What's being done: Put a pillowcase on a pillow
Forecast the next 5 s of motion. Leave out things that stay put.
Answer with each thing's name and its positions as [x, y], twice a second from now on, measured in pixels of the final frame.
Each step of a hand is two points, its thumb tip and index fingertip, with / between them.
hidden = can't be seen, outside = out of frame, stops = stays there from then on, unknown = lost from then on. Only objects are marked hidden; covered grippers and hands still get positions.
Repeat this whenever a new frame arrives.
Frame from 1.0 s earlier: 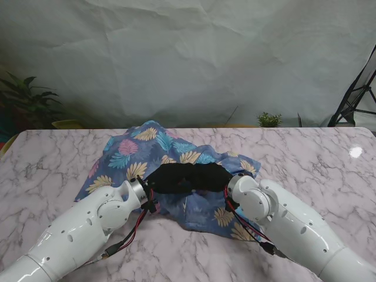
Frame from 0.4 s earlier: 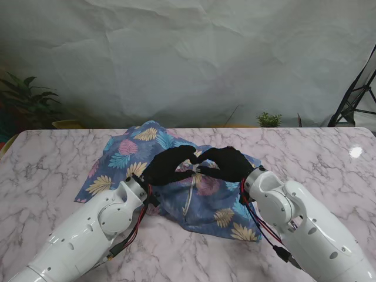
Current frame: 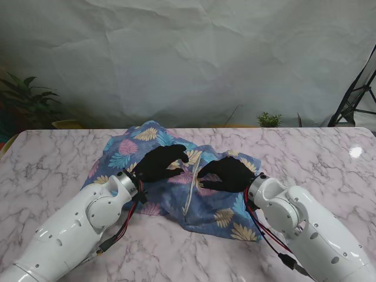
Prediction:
left robot hand: [183, 171]/[187, 161] [181, 174]/[186, 164] [176, 172]/[180, 158] [155, 165]/[155, 144] [132, 166]/[130, 145] [135, 173]/[134, 158] [135, 193]/[135, 176] [134, 195]/[133, 175] [132, 186]/[130, 163] [129, 180]/[127, 154] [126, 180]/[123, 154]
right robot hand: [200, 184]/[198, 176] [192, 186]/[190, 176] [190, 185]/[189, 166] [200, 172]/[201, 149] [215, 165]/[217, 144] [211, 174]/[213, 158] [216, 169]/[219, 155] [220, 168]/[223, 153] [224, 171]/[227, 154] [227, 173]/[229, 155] [226, 174]/[228, 156]

